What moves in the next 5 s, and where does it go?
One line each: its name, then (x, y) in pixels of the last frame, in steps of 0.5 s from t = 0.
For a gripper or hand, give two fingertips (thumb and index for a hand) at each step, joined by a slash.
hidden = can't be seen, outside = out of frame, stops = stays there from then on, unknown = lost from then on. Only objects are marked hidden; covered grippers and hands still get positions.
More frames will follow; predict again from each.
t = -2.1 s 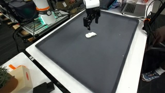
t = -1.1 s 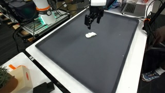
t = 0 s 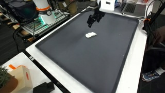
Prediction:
human hand: outside (70, 2)/(71, 3) (69, 2)/(71, 3) (69, 2)/(71, 3) (69, 2)/(71, 3) (69, 2)/(71, 3) outside outside outside (74, 1)/(75, 3) (77, 1)/(78, 5)
gripper: (89, 27)/(97, 22) (93, 31)/(100, 26) (94, 31)/(101, 27) (95, 33)/(102, 29) (96, 32)/(104, 27) (93, 24)/(101, 19) (91, 22)/(98, 17) (91, 21)/(99, 16) (80, 10)/(89, 6) (74, 8)/(82, 4) (74, 8)/(82, 4)

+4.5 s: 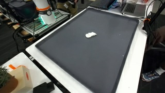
white dough scraper with markers: hidden hidden (79, 3) (80, 3) (80, 3) (80, 2) (80, 2) (82, 10) (84, 19) (85, 24) (86, 27)
human hand: (74, 1)/(75, 3) (76, 1)/(78, 5) (77, 3)/(81, 8) (77, 4)/(81, 9) (76, 3)/(79, 8) (72, 2)/(74, 5) (71, 4)/(72, 8) (72, 4)/(73, 7) stops
gripper: (74, 8)/(82, 4) (74, 8)/(82, 4) (73, 2)/outside outside outside outside outside (83, 2)/(83, 2) (84, 17)/(85, 17) (85, 23)/(85, 23) (85, 28)/(85, 28)

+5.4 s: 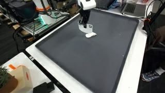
white dough lump: (91, 35) (91, 35) (91, 35) (91, 35) (91, 35) (91, 35) (93, 36) (91, 39) stops
white dough scraper with markers: (85, 28) (85, 29) (85, 30) (85, 30) (86, 30) (87, 30) (89, 25) (87, 17) (86, 14) (86, 11) hidden
human hand: outside outside outside outside (73, 3)/(74, 5) (73, 3)/(74, 6) outside (73, 4)/(75, 7) (75, 3)/(76, 5) (76, 2)/(77, 4) (77, 1)/(77, 3)
gripper: (85, 28)/(85, 27) (85, 30)/(85, 30) (85, 30)/(85, 30) (85, 31)/(85, 30) (85, 31)/(85, 30) (87, 31)/(87, 30) (88, 25)/(89, 25) (86, 17)/(86, 17) (87, 10)/(87, 10) (86, 10)/(86, 10) (73, 5)/(73, 4)

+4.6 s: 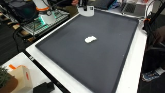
human hand: (77, 1)/(77, 3) (77, 1)/(77, 3) (77, 2)/(77, 3) (71, 1)/(73, 3) outside outside outside outside outside outside outside
gripper: (85, 11)/(85, 10) (71, 3)/(71, 2) (70, 13)/(71, 6) (82, 15)/(85, 7) (77, 21)/(83, 15) (80, 22)/(87, 16) (78, 32)/(87, 26) (79, 34)/(88, 28) (82, 34)/(91, 27) (84, 35)/(92, 29) (85, 36)/(93, 29)

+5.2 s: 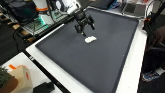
gripper: (86, 36)/(94, 30) (88, 38)/(96, 31) (88, 39)/(96, 33) (88, 40)/(96, 34) (89, 39)/(98, 33) (89, 39)/(98, 34) (94, 39)/(102, 33) (92, 41)/(100, 36) (91, 41)/(99, 36) (90, 40)/(98, 34) (92, 43)/(101, 36)

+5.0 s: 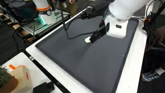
human hand: (71, 2)/(72, 4) (71, 2)/(72, 4) (71, 2)/(72, 4) (71, 2)/(72, 4) (71, 2)/(72, 3) (71, 1)/(72, 2) (71, 2)/(73, 4) (72, 5)/(72, 9) (72, 7)/(71, 11) (73, 6)/(74, 9) (76, 2)/(77, 5)
gripper: (92, 43)/(101, 36) (90, 42)/(99, 37) (89, 43)/(99, 38) (86, 44)/(95, 39) (92, 43)/(102, 36) (96, 33)/(104, 23) (91, 26)/(97, 15) (91, 27)/(97, 16) (88, 27)/(94, 17) (82, 21)/(85, 12) (82, 21)/(85, 12)

